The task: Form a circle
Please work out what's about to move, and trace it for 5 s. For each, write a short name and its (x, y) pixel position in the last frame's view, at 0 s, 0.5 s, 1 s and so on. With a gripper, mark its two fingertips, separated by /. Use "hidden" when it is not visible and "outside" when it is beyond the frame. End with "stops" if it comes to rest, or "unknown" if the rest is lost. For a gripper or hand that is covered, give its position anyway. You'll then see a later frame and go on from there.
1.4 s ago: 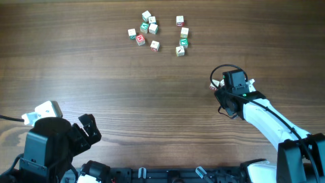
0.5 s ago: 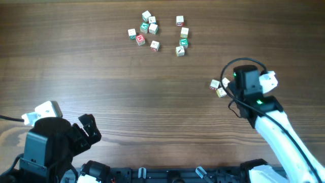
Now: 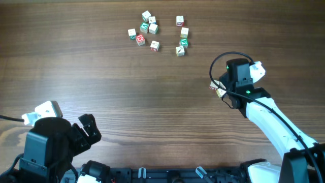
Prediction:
robot's right gripper: (231, 77)/(232, 77) (220, 83)/(220, 83) (221, 86)/(221, 86) (221, 86)/(221, 86) (221, 85)/(221, 85) (230, 93)/(230, 93) (229, 92)/(229, 92) stops

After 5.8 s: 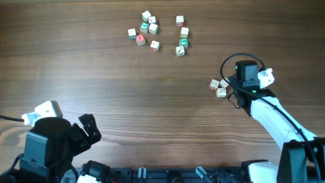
robot's right gripper: (240, 81)/(240, 81) (235, 70)/(235, 71) (227, 76)/(227, 77) (228, 76)/(228, 76) (225, 66)/(225, 66) (218, 71)/(218, 71) (216, 75)/(216, 75) (215, 77)/(215, 77) (215, 77)/(215, 78) (215, 78)/(215, 78) (221, 67)/(221, 67)

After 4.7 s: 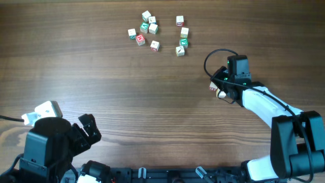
robot's right gripper: (215, 77)/(215, 78) (226, 76)/(227, 76) (217, 85)/(217, 85) (220, 88)/(220, 88) (220, 88)/(220, 88) (220, 88)/(220, 89) (220, 89)/(220, 89) (219, 90)/(220, 90) (222, 84)/(222, 84) (221, 85)/(221, 85) (220, 86)/(220, 86)

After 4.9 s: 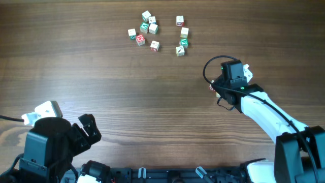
robot's right gripper: (220, 86)/(220, 86) (219, 86)/(219, 87) (219, 86)/(219, 87) (219, 86)/(219, 87) (219, 86)/(219, 87) (219, 87)/(219, 87) (219, 87)/(219, 87) (219, 84)/(219, 84) (228, 89)/(228, 89) (224, 102)/(224, 102) (220, 101)/(221, 101)

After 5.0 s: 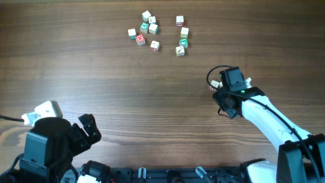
robot's left gripper: (64, 128)/(95, 113) (64, 128)/(95, 113) (63, 128)/(95, 113) (64, 128)/(95, 113) (64, 128)/(95, 113) (64, 128)/(95, 113) (64, 128)/(95, 113) (64, 128)/(95, 113) (64, 128)/(95, 113) (77, 98)/(107, 92) (95, 96)/(121, 97)
robot's right gripper: (220, 101)/(221, 101) (220, 100)/(220, 100) (220, 98)/(220, 98) (222, 101)/(223, 102) (238, 78)/(257, 95) (238, 80)/(262, 95) (264, 84)/(295, 92) (243, 92)/(270, 95) stops

